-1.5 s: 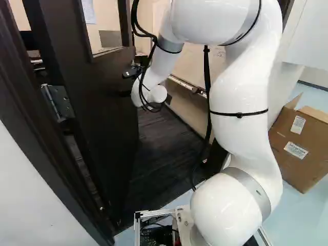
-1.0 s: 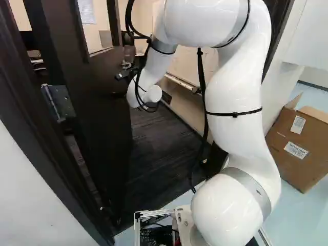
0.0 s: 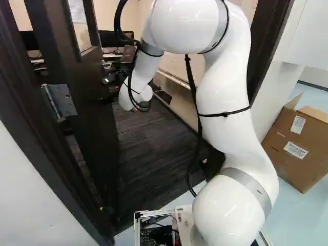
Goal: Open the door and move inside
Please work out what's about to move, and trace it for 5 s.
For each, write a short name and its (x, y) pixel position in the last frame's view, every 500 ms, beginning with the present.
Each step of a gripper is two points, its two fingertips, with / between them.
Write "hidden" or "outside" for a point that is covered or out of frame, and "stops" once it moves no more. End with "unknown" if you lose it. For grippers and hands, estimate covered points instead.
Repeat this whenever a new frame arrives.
dark wooden door with window: (80, 96) (76, 97) (72, 98) (67, 100) stops
robot's right gripper: (100, 100)/(116, 89) (94, 103)/(108, 91) (88, 107)/(101, 92) (82, 110)/(94, 94) (78, 112)/(89, 96) (81, 112)/(92, 96) (89, 113)/(100, 96) (96, 114)/(108, 98) (102, 111)/(116, 96) (107, 105)/(124, 92) (114, 94)/(134, 85)

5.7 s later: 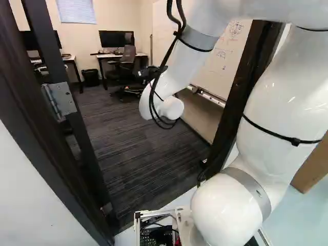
dark wooden door with window: (65, 100) (65, 100) (65, 100) (65, 100) (65, 100) (65, 100) (66, 100) (64, 101) (62, 103) (56, 107) (47, 115)
robot's right gripper: (126, 87)/(147, 83) (130, 88)/(151, 84) (141, 93)/(162, 89) (156, 101)/(178, 99) (166, 109)/(188, 107) (170, 111)/(192, 110) stops

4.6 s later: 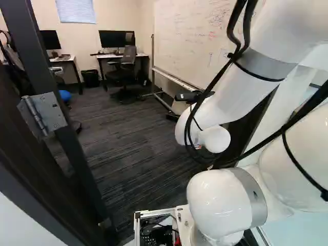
dark wooden door with window: (54, 108) (46, 117) (41, 134) (36, 149) (36, 153) (39, 150) (43, 141) (45, 137) (43, 139) (40, 144) (38, 149)

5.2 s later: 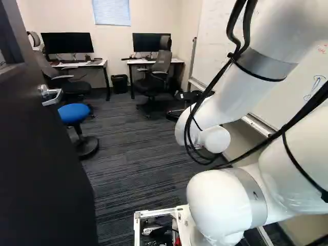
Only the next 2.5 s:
dark wooden door with window: (37, 151) (35, 164) (32, 179) (30, 195) (26, 211) (22, 224)

